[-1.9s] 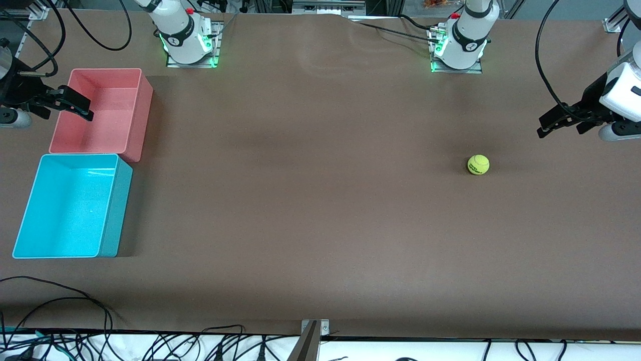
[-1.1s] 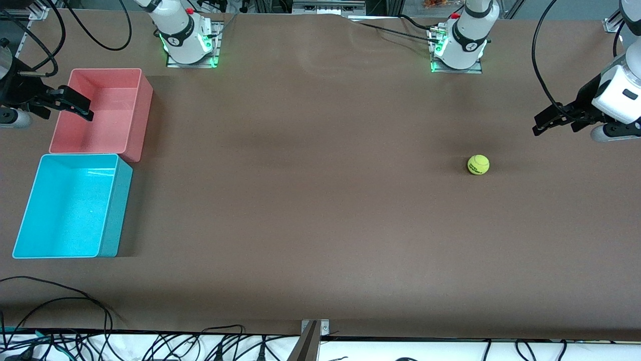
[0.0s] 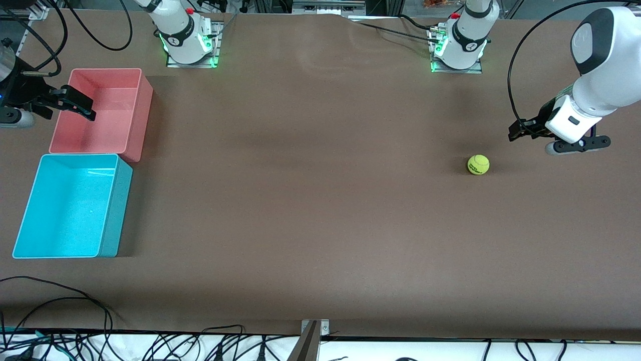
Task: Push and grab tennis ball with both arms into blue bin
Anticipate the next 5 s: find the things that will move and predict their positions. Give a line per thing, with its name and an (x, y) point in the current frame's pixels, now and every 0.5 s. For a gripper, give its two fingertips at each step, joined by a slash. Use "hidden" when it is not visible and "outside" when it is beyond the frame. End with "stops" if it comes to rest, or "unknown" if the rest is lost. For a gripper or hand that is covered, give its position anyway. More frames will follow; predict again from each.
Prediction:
yellow tennis ball: (479, 164) (479, 164) (479, 164) (479, 164) (479, 164) (479, 164) (479, 164) (479, 164) (479, 164) (479, 164) (435, 174)
robot's left gripper: (511, 137)/(533, 134) (515, 133)/(533, 135) (526, 135)/(526, 135) (528, 137)/(528, 138) (520, 144)/(521, 144) (512, 154)/(512, 154) (505, 161)/(505, 161) (502, 161)/(502, 162) (500, 163)/(500, 163) (491, 164)/(491, 164) (449, 165)/(449, 165)

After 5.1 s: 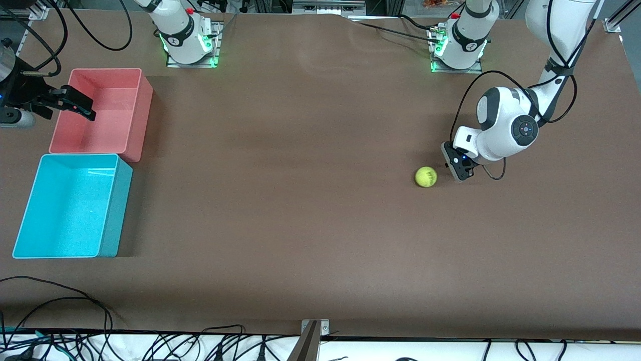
yellow tennis ball: (426, 176) (373, 190) (325, 200) (289, 207) (261, 213) (247, 214) (247, 209) (247, 207) (247, 207) (224, 203) (159, 190)
robot's left gripper: (451, 165)/(451, 166) (465, 168)/(465, 168) (502, 163)/(503, 163) (527, 137)/(527, 138) (553, 109)/(553, 109) (551, 89)/(551, 89) (539, 78)/(570, 81) (542, 75)/(584, 80) (544, 74)/(586, 79) (545, 74)/(587, 79) (551, 81)/(594, 86)
robot's right gripper: (52, 116)/(92, 117) (55, 116)/(94, 117) (76, 120)/(113, 118) (119, 139)/(154, 134) (177, 172)/(209, 164) (209, 207)/(238, 199) (227, 209)/(254, 201) (231, 210)/(256, 202) (237, 212)/(255, 206) (205, 206)/(225, 199) (123, 190)/(144, 181)

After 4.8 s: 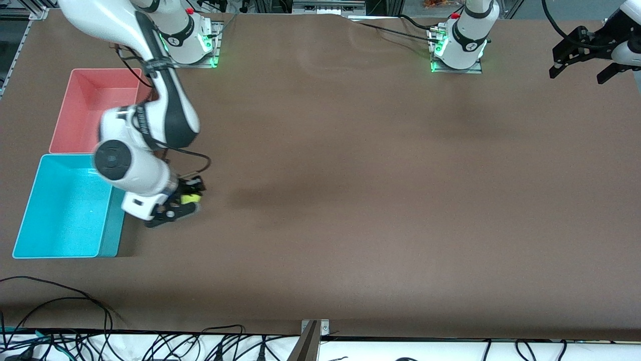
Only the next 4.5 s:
yellow tennis ball: (190, 196) (112, 182) (104, 177) (101, 174) (107, 174) stops
robot's left gripper: (553, 76)/(597, 81) (555, 78)/(599, 83) (579, 70)/(625, 74) (574, 74)/(620, 78) stops
robot's right gripper: (158, 195)/(178, 187) (93, 185)/(112, 176) (89, 178)/(106, 170) (98, 177)/(114, 171) (92, 182)/(114, 172) (76, 181)/(100, 169) (87, 183)/(117, 171) (103, 147)/(140, 145) (64, 117)/(105, 119) (58, 107)/(99, 108)

